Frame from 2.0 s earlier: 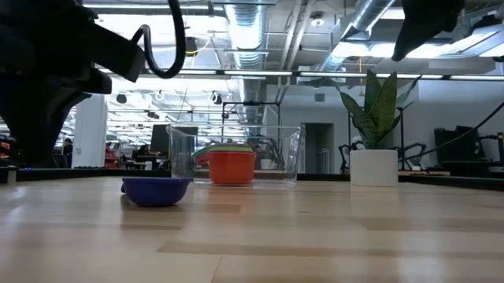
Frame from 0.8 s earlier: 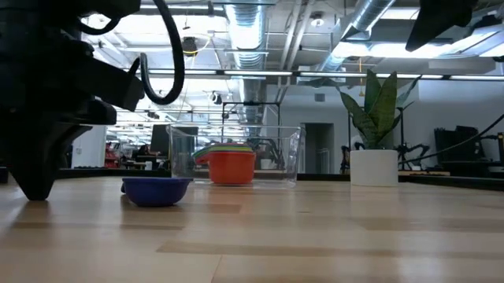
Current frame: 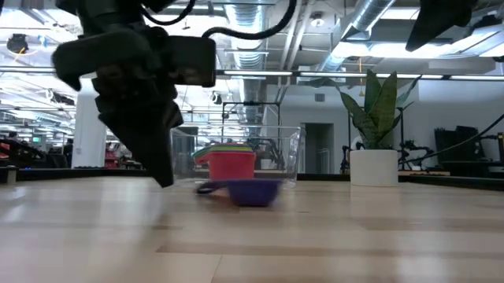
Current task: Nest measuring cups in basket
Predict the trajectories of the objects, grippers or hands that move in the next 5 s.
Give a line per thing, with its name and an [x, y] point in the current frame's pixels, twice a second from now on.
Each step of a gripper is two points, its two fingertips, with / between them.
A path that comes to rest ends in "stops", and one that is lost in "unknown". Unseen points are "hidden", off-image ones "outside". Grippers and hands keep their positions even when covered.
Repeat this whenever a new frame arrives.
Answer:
purple measuring cup: [247, 192] [275, 191] [275, 191] [276, 189] [276, 187] [254, 172] [221, 53] [192, 78] [214, 119] [229, 121] [228, 129]
robot's left gripper: [166, 185]/[166, 185] [238, 126]/[238, 126] [299, 79]/[297, 72] [293, 150]/[281, 150] [271, 213]/[256, 222] [266, 182]/[266, 182] [233, 58]/[233, 58] [201, 79]/[201, 79] [224, 122]/[224, 122] [234, 123]/[234, 123] [237, 129]/[237, 129]
robot's right gripper: [407, 50]/[408, 51] [409, 51]/[409, 52] [411, 53]/[412, 53] [420, 57]/[420, 57] [422, 58]/[422, 58] [422, 58]/[422, 58] [421, 57]/[421, 58] stops

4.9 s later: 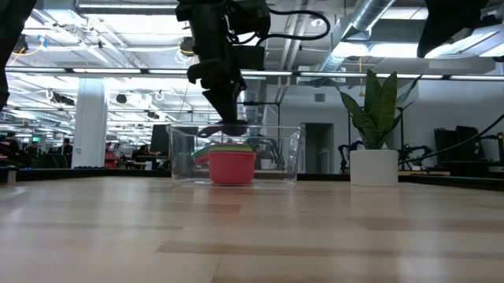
purple measuring cup: [227, 129] [229, 130] [224, 135] [222, 138] [224, 138] [224, 138] [224, 145] stops
robot's left gripper: [233, 130]/[233, 130] [238, 128]/[238, 128] [227, 137]/[227, 137] [227, 139]/[227, 139] [232, 138]/[231, 138] [231, 138]/[231, 138] [232, 138]/[230, 139] [220, 96]/[220, 95] [179, 83]/[179, 79] [170, 11]/outside [152, 46]/[142, 30]
robot's right gripper: [418, 56]/[418, 56] [418, 56]/[419, 56] [418, 56]/[419, 56] [418, 56]/[419, 56] [418, 56]/[418, 56] [418, 56]/[418, 56] [418, 56]/[418, 56] [421, 56]/[422, 57] [412, 43]/[412, 45] outside [422, 12]/[419, 15]

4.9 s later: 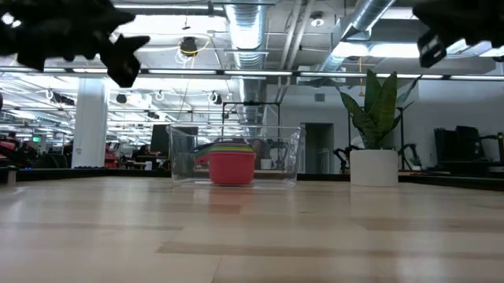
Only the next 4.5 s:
robot's left gripper: [148, 35]/[136, 17] [155, 64]/[150, 51] [156, 80]/[154, 67] [152, 103]/[150, 92] [138, 133]/[139, 125] [139, 81]/[135, 69] stops
robot's right gripper: [419, 5]/[416, 8] [420, 48]/[418, 50] [419, 65]/[416, 67] [411, 50]/[408, 52] [410, 60]/[408, 62] stops

